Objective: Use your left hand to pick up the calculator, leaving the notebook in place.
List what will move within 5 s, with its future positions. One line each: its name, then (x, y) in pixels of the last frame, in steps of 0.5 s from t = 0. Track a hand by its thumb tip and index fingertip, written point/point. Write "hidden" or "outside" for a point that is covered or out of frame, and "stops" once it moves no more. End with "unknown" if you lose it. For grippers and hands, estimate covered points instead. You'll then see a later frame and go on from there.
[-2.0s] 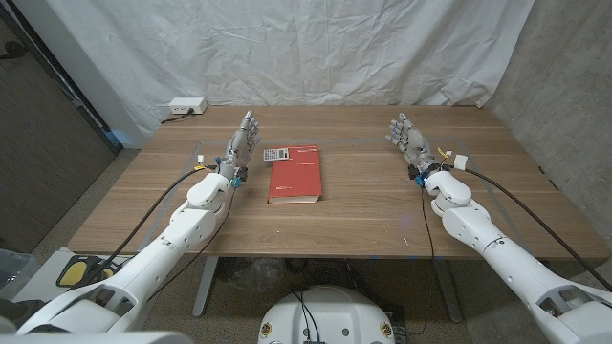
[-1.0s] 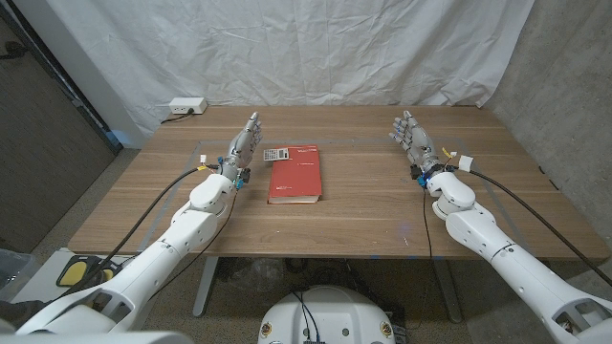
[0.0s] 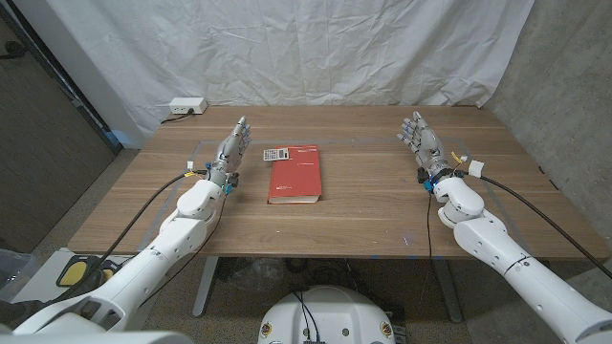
left robot hand: (244, 117)/(247, 123) (240, 120)/(243, 126) (237, 122)/(240, 127) (239, 124)/(233, 122) (240, 124)/(228, 117) (239, 125)/(226, 115) (238, 125)/(223, 114) (236, 126)/(220, 113) (237, 128)/(221, 113) stops

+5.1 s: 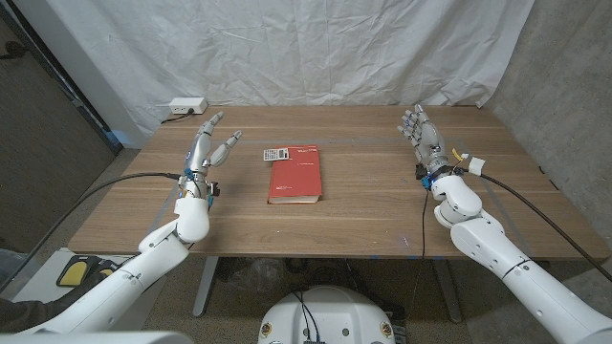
left robot hand: (240, 132)/(222, 113) (241, 134)/(223, 113) (242, 137)/(223, 114) (241, 139)/(223, 115) (246, 142)/(228, 115) (249, 146)/(231, 115) (250, 152)/(235, 119) (252, 157)/(239, 123) (254, 162)/(244, 126) (256, 163)/(248, 130) (257, 165)/(252, 134)
right robot hand: (417, 105)/(406, 111) (417, 104)/(406, 110) (418, 102)/(406, 109) (419, 100)/(407, 107) (422, 99)/(410, 106) (424, 100)/(411, 107) (424, 100)/(410, 107) (424, 97)/(411, 105) stops

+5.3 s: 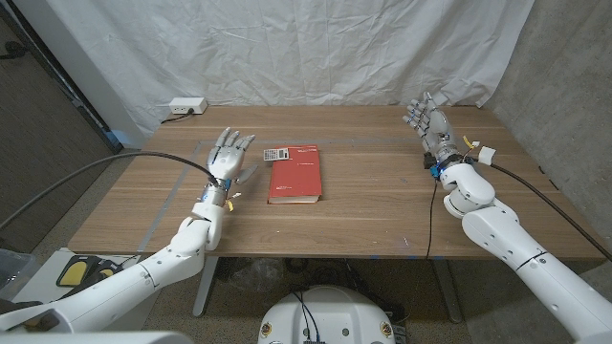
left robot hand: (258, 165)/(254, 136) (261, 165)/(258, 138) (264, 165)/(262, 139) (267, 165)/(266, 141) (269, 164)/(268, 142) (271, 162)/(269, 142) (271, 162)/(270, 143) (271, 160)/(268, 144) (272, 159)/(271, 146) (272, 158)/(274, 148) (272, 158)/(275, 151)

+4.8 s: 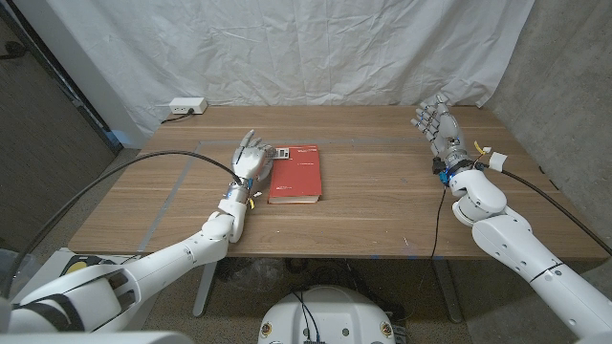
small white calculator: (276, 154) (278, 154) (279, 154) (278, 155) (277, 154) (276, 152) (275, 149) (273, 146) (271, 141) (269, 137) (268, 133)
left robot hand: (272, 158)/(275, 150) (272, 158)/(275, 152) (271, 158)/(274, 153) (270, 157)/(272, 153) (268, 156)/(271, 152) (267, 153)/(271, 149) (265, 150)/(270, 146) (263, 146)/(267, 143) (261, 141)/(265, 137) (258, 137)/(262, 133) (256, 133)/(260, 130)

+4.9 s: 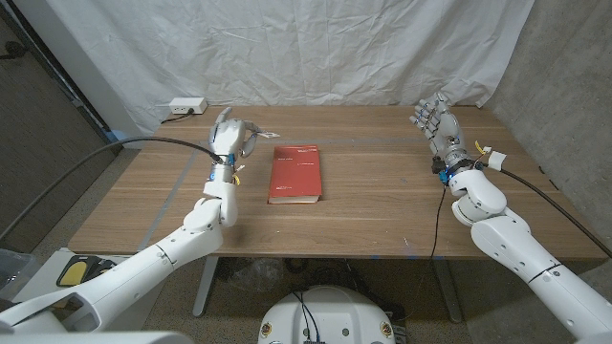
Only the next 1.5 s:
small white calculator: (268, 135) (268, 128) (269, 122) (270, 118)
left robot hand: (256, 135)/(260, 131) (257, 128)/(260, 124) (258, 121)/(261, 118) (258, 117)/(261, 114)

